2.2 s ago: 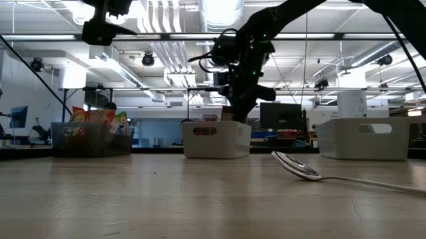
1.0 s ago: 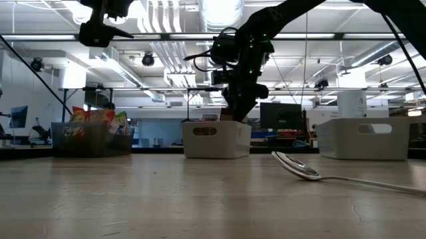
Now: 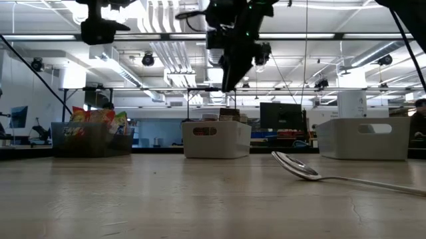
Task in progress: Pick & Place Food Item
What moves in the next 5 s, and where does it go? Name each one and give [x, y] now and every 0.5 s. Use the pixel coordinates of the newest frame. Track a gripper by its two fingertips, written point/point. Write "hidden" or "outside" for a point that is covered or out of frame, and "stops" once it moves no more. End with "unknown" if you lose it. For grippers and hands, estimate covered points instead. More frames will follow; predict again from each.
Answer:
robot's left gripper: [128, 30]/outside [108, 45]/outside [77, 72]/[12, 21] [26, 108]/outside [27, 105]/outside [11, 124]/outside outside outside outside outside outside
robot's right gripper: [229, 93]/[225, 94] [211, 58]/[210, 62] [210, 50]/[212, 59] [201, 26]/[208, 36] outside/[202, 0] outside outside outside outside outside outside

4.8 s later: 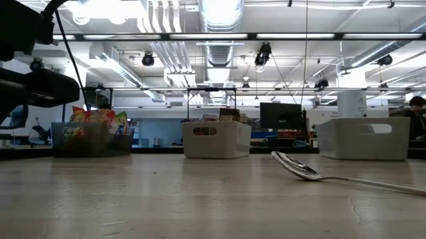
robot's left gripper: outside outside [80, 60]/[56, 34] outside outside outside outside outside outside outside outside

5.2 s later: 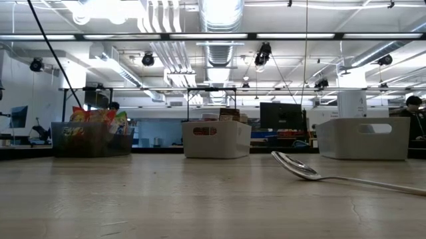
small glass jar: hidden hidden hidden hidden [206, 80] [210, 81] [207, 27] hidden hidden hidden hidden
robot's left gripper: outside outside outside outside outside outside [155, 3]/outside outside outside outside outside
robot's right gripper: outside outside outside [201, 21]/[206, 28] [201, 72]/[207, 76] [201, 84]/[208, 89] [205, 2]/[206, 14] outside outside outside outside

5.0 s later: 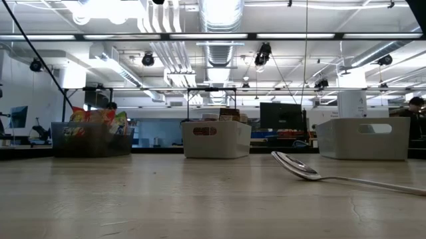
small glass jar: hidden hidden hidden hidden hidden hidden hidden hidden hidden [212, 46] [217, 74]
robot's right gripper: outside outside outside outside outside outside outside outside outside [210, 39]/[216, 49] [216, 62]/[221, 68]

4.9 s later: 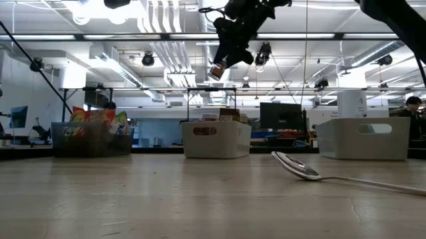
small glass jar: [217, 70] [216, 90] [217, 104] [218, 117] hidden hidden hidden hidden hidden hidden hidden
robot's left gripper: outside outside [151, 9]/outside [151, 12]/outside [151, 12]/outside [149, 14]/outside stops
robot's right gripper: [216, 63]/[220, 68] [212, 80]/[217, 85] [216, 100]/[220, 102] [217, 119]/[220, 120] [218, 121]/[216, 120] [221, 127]/[215, 125] [222, 133]/[215, 130] [224, 138]/[217, 136] [225, 139]/[213, 135] [225, 138]/[212, 131] [228, 123]/[218, 117]

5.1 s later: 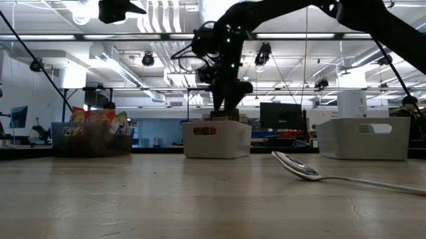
metal spoon: [349, 178] [349, 178] [349, 178] [349, 178] [349, 178] [349, 178] [349, 178] [349, 178] [349, 178] [341, 181] [339, 123]
robot's left gripper: [145, 14]/outside [138, 16]/outside [145, 18]/outside [152, 34]/[154, 4] [149, 34]/outside [139, 21]/outside [138, 20]/outside stops
robot's right gripper: [227, 119]/[217, 112] [226, 77]/[226, 75] [239, 9]/[251, 30] outside/[283, 23] [296, 14]/[312, 54] [327, 68]/[355, 108] [336, 121]/[349, 136] [345, 162]/[353, 168] [343, 207]/[339, 193] [336, 204]/[336, 203] [314, 128]/[314, 128]

